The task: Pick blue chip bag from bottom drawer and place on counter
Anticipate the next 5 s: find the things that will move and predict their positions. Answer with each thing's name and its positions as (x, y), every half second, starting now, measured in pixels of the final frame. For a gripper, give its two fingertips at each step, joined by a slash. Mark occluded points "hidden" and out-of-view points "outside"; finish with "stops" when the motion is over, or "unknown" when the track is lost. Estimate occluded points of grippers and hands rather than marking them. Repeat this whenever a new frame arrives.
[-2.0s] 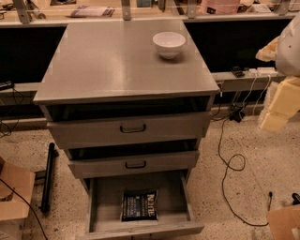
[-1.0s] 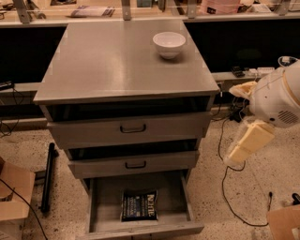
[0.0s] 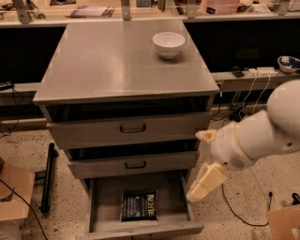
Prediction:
robot gripper: (196, 135)/(189, 199) (187, 154)/(177, 212) (177, 173)/(165, 225) (170, 177)/(160, 224) (164, 182)/(155, 223) (159, 185)/(153, 223) (158, 188)/(155, 222) (157, 188)/(149, 219) (154, 187)/(145, 216) (152, 186)/(142, 214) (151, 186)/(140, 213)

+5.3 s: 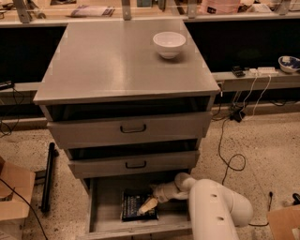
blue chip bag: (139, 205) (136, 208) (130, 212) (129, 208) (129, 204) (129, 200) (127, 195) (125, 185) (122, 174) (120, 166) (119, 161)
robot gripper: (150, 186)/(139, 212) (147, 192)/(140, 211) (143, 202)/(140, 210) (141, 201)/(139, 207) (139, 201)/(139, 204) (141, 197)/(141, 200) (142, 191)/(142, 195) (139, 177)/(140, 181) (134, 163)/(135, 168) (129, 152)/(132, 157) (129, 149)/(131, 154)

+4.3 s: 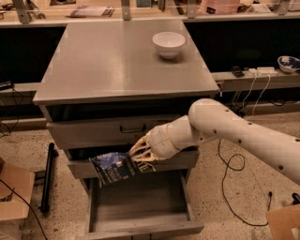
blue chip bag: (120, 167) (119, 162) (115, 149) (112, 123) (108, 91) (102, 57) (107, 44) (115, 46) (120, 56) stops
robot gripper: (129, 153)/(132, 158) (129, 150)/(131, 155) (124, 136)/(127, 142) (116, 107)/(120, 111) (109, 72)/(113, 76) (102, 33)/(107, 38) (108, 19)/(113, 25) (119, 24)/(124, 30) (130, 43)/(134, 48) (124, 32)/(143, 58) (118, 21)/(153, 67)

